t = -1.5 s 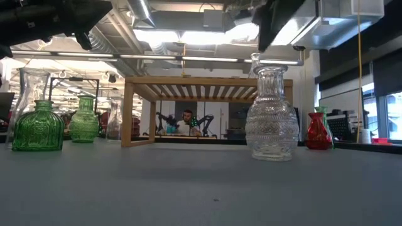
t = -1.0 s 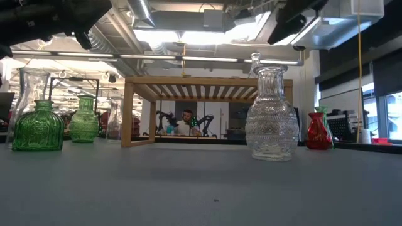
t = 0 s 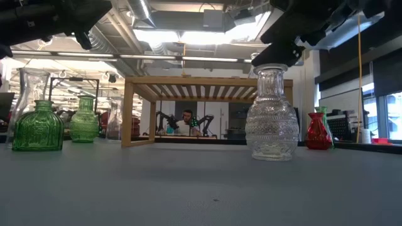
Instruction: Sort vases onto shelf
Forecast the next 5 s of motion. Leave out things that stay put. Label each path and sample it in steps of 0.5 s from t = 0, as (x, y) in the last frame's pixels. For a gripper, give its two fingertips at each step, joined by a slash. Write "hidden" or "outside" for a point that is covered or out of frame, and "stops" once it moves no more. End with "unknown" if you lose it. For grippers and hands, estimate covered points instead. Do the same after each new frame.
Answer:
clear round embossed glass vase: (272, 115) (272, 115) (272, 115) (275, 87) (278, 52) (280, 27) (274, 38) (268, 49) (263, 57) (262, 59) (261, 60)
robot's right gripper: (262, 42)/(255, 64) (260, 67)/(254, 83) (260, 76)/(254, 90) (259, 77)/(255, 85) (270, 28)/(266, 41) outside/(274, 4) (271, 9)/(272, 17) (258, 33)/(261, 39) (253, 40)/(256, 46) (252, 42)/(254, 48) (251, 44)/(253, 50)

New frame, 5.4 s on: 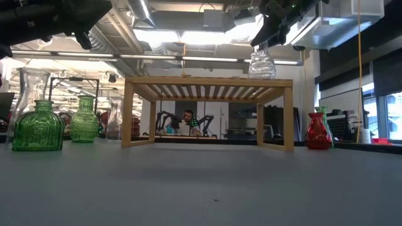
robot's right gripper: (252, 46)/(255, 51) (252, 46)/(255, 52) (252, 47)/(255, 53) (252, 45)/(256, 48) (261, 20)/(264, 30) (281, 6)/(279, 21) (285, 26)/(281, 41) (272, 54)/(273, 58) (267, 65)/(269, 68) (263, 72)/(265, 73) (263, 69)/(265, 72)

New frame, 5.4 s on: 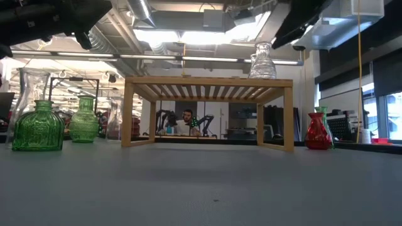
robot's left gripper: (111, 4)/(111, 4) (111, 4)/(111, 4) outside outside outside outside stops
robot's right gripper: (275, 40)/(272, 49) (298, 17)/(290, 37) outside/(304, 3) outside outside outside outside outside outside outside outside

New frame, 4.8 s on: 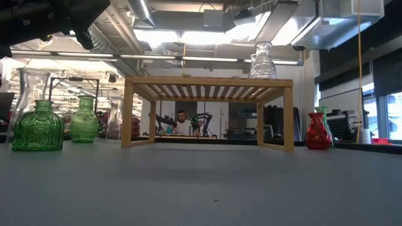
clear tapered ribbed glass vase: hidden hidden hidden hidden hidden (296, 98) (293, 113) (291, 117) stops
robot's right gripper: outside outside outside outside (389, 43)/(379, 52) (301, 72)/(299, 76) (294, 84)/(293, 89) (282, 91)/(281, 97) (284, 66)/(281, 79) (289, 33)/(286, 47) (290, 49)/(287, 62)

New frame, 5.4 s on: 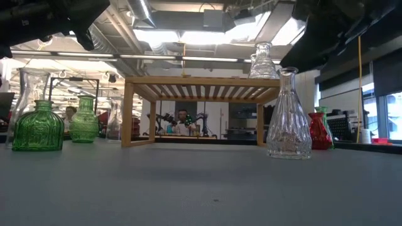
clear tapered ribbed glass vase: (289, 117) (289, 117) (287, 99) (284, 69) (280, 57) (276, 49) (269, 50) (266, 53) stops
robot's right gripper: (280, 64)/(280, 74) (279, 88)/(279, 94) (279, 90)/(279, 92) (275, 52)/(275, 55) (275, 14)/(275, 17) (270, 30)/(272, 32) (264, 35)/(266, 37) (262, 40)/(264, 42) (263, 41)/(265, 42) (262, 41)/(266, 44) (259, 29)/(263, 32)

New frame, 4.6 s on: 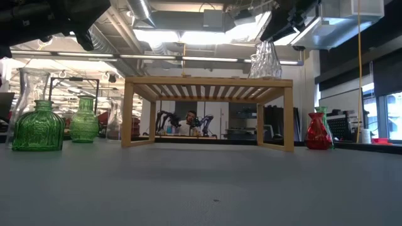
robot's left gripper: (109, 2)/(109, 2) (109, 2)/(109, 2) (110, 3)/(110, 3) (116, 17)/(116, 17) (124, 19)/(124, 19) (124, 11)/(124, 11) (134, 8)/(134, 7) (137, 33)/(135, 26) (96, 64)/(93, 57) (58, 95)/(51, 89) (52, 106)/(41, 102)
robot's right gripper: (262, 41)/(266, 44) (259, 24)/(263, 28) outside/(273, 5) (268, 3)/(265, 12) (251, 17)/(249, 22) (250, 15)/(248, 20) outside/(246, 8) (246, 11)/(245, 17) stops

